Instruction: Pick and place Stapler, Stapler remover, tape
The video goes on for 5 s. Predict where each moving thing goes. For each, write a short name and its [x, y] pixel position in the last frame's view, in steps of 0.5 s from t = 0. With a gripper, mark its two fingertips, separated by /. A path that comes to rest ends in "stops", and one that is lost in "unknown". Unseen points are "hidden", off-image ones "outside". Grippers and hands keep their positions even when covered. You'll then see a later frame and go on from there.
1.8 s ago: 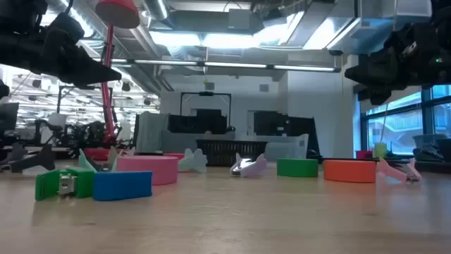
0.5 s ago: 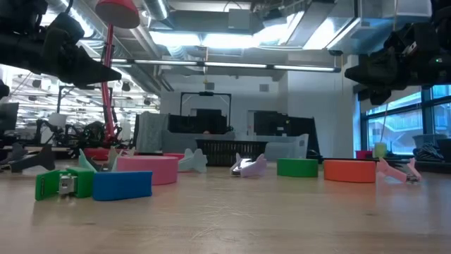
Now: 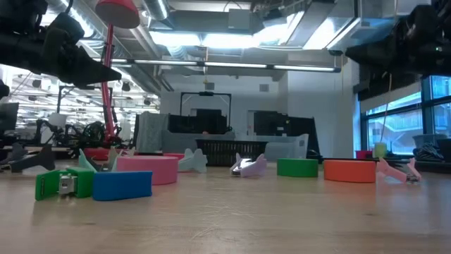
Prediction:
small green stapler: hidden hidden hidden hidden hidden hidden [323, 149] [261, 87] [232, 114] hidden hidden
robot's right gripper: [346, 50]/[345, 52] [338, 83]/[338, 84] [322, 111]/[323, 111] [315, 135]/[323, 136] [320, 156]/[331, 155] [327, 170]/[334, 168] [314, 148]/[316, 148] [253, 84]/[254, 86] [224, 115]/[225, 116] [214, 145]/[215, 145] [213, 144]/[219, 143]

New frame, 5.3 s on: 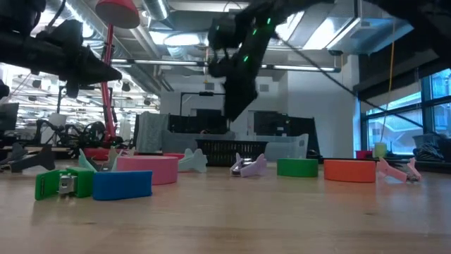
green tape roll: [297, 167] [297, 167] [297, 167] [296, 164] [290, 150] [269, 118] hidden hidden hidden hidden hidden
robot's right gripper: [230, 117]/[236, 120] [300, 120]/[300, 122] [295, 142]/[298, 140] [298, 166]/[305, 165] [290, 154]/[291, 154] [267, 111]/[268, 111] [256, 128]/[257, 129] [252, 146]/[255, 146] [255, 116]/[262, 118] [289, 80]/[288, 93] [330, 96]/[329, 113]

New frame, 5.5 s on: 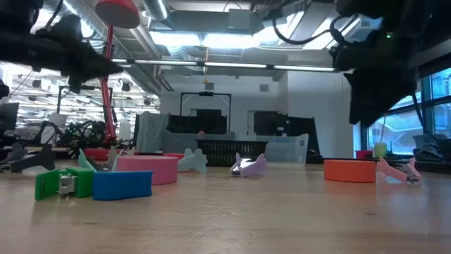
pale pink staple remover: [122, 156] [122, 156] [122, 156] [122, 156] [122, 156] [122, 156] [122, 156] [119, 147] [164, 128] [192, 116] hidden
robot's left gripper: [124, 68]/[124, 68] [122, 83]/[121, 80] [145, 94]/[138, 97] [133, 136]/[120, 140] [119, 146]/[108, 149] [119, 146]/[109, 149] [114, 152]/[108, 153] [115, 142]/[115, 142] [181, 106]/[181, 106] [190, 126]/[190, 126] [182, 151]/[182, 151]
robot's right gripper: [351, 123]/[364, 126] [313, 112]/[325, 112] [304, 108]/[315, 109] [304, 108]/[315, 109] [304, 108]/[315, 109] [304, 108]/[315, 109] [304, 108]/[315, 109] [304, 108]/[315, 109] [303, 107]/[314, 108] stops

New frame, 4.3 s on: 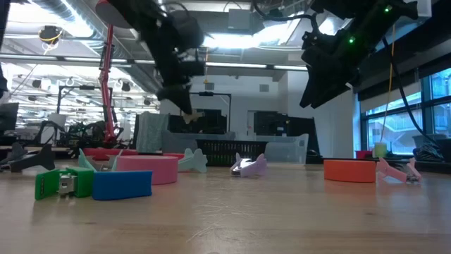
small blue stapler: hidden hidden hidden hidden hidden hidden hidden hidden hidden [89, 106] [163, 121]
robot's left gripper: [190, 115]/[190, 115] [183, 144]/[183, 144] [185, 149]/[184, 150] [182, 86]/[182, 85] [154, 27]/[148, 15] [118, 99]/[104, 91] outside outside outside [158, 96]/[154, 96] [208, 106]/[208, 106]
robot's right gripper: [302, 107]/[313, 108] [302, 107]/[312, 107] [302, 107]/[312, 107] [302, 107]/[312, 107] [300, 106]/[310, 106] [298, 105]/[308, 106] [297, 104]/[308, 106] [296, 103]/[306, 105] [296, 103]/[306, 105] [293, 98]/[305, 102] [306, 102]/[317, 101]

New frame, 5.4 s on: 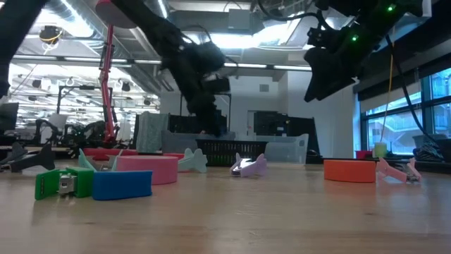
orange tape roll: [350, 171] [350, 171] [350, 171] [350, 171] [350, 171] [350, 171] [350, 171] [350, 171] [331, 138] [307, 133] [282, 137]
robot's left gripper: [219, 138]/[220, 138] [232, 150]/[232, 150] [230, 162]/[230, 163] [232, 154]/[231, 156] [233, 128]/[235, 128] [217, 53]/[213, 37] outside [169, 14]/outside [167, 27]/[158, 4] [174, 40]/[170, 22] [175, 34]/[175, 18]
robot's right gripper: [306, 101]/[318, 100] [308, 102]/[319, 101] [308, 103]/[319, 101] [309, 103]/[320, 101] [312, 105]/[323, 103] [338, 110]/[343, 113] [355, 143]/[359, 146] [348, 174]/[353, 171] [335, 142]/[335, 141] [287, 96]/[287, 96] [279, 126]/[280, 126]

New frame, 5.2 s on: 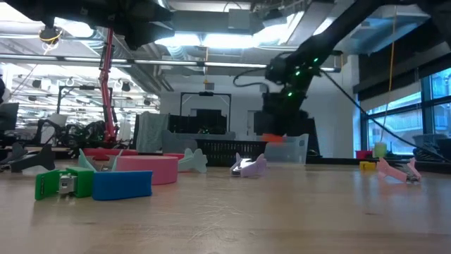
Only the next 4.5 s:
orange tape roll: [272, 138] [273, 143] [274, 149] [275, 152] stops
robot's left gripper: [175, 34]/[175, 18] [175, 38]/[174, 22] [175, 37]/[173, 20] [175, 37]/[173, 19] [175, 36]/[171, 17] [169, 53]/[165, 33] [110, 107]/[123, 92] [24, 142]/[45, 139] [4, 146]/[27, 145] [18, 145]/[21, 145]
robot's right gripper: [274, 140]/[275, 140] [272, 151]/[273, 151] [275, 148]/[276, 147] [277, 153]/[278, 153] [271, 139]/[278, 138] [288, 103]/[292, 106] [307, 105]/[309, 112] [303, 99]/[305, 107] stops

